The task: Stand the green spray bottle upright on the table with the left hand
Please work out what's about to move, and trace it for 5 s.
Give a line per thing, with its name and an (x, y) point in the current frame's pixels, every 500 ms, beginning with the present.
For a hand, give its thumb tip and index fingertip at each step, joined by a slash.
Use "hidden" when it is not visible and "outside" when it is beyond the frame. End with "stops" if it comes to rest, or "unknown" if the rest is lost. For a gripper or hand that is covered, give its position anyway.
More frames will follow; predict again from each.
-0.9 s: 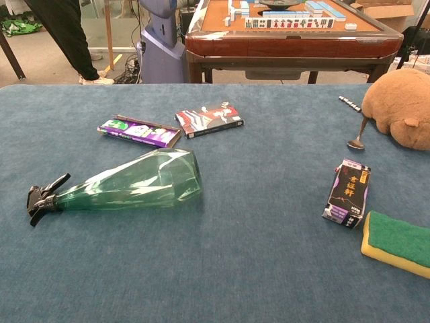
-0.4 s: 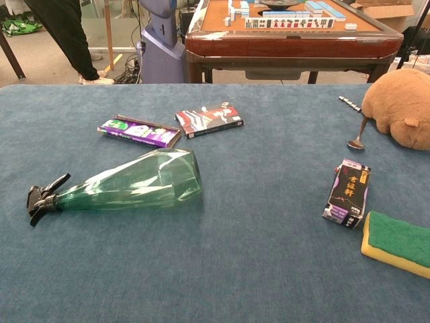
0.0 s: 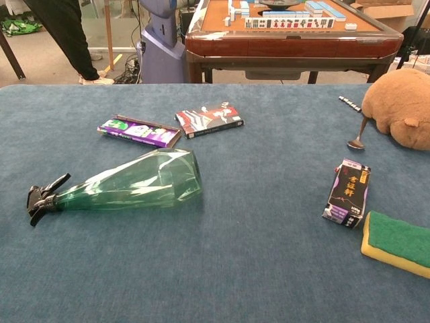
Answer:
green spray bottle: (125, 186) (125, 186) (125, 186) (125, 186) (125, 186) (103, 190) (81, 196) (76, 190) stops
white and black robot hand: outside (9, 189)/(58, 110) (80, 196)/(131, 117) (126, 227)/(186, 175) (155, 230)/(214, 187) (167, 207)/(185, 168) (136, 161)/(137, 133) (116, 133)/(122, 100) (112, 173)/(141, 133) (106, 164)/(110, 140) (91, 152)/(82, 138)

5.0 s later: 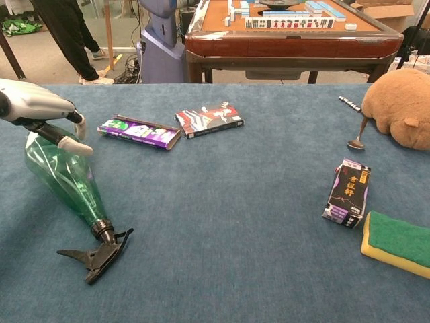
green spray bottle: (74, 190) (77, 189) (77, 189) (77, 189) (76, 186) (88, 143) (99, 105) (96, 101) (79, 106) stops
white and black robot hand: (91, 152)/(82, 138) (73, 173)/(124, 137) (63, 207)/(123, 173) (62, 217)/(114, 191) (70, 210)/(106, 187) (94, 158)/(112, 119) (106, 99)/(113, 67) (99, 86)/(98, 60) (89, 96)/(84, 55) (79, 100)/(70, 52) (52, 104)/(42, 49)

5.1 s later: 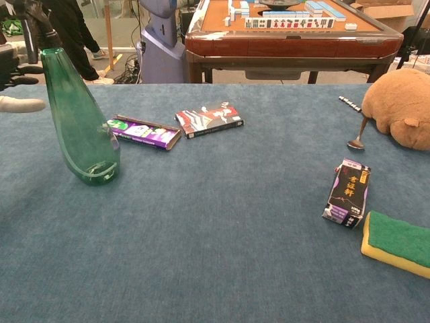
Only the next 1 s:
robot's left hand: (40, 72) outside outside

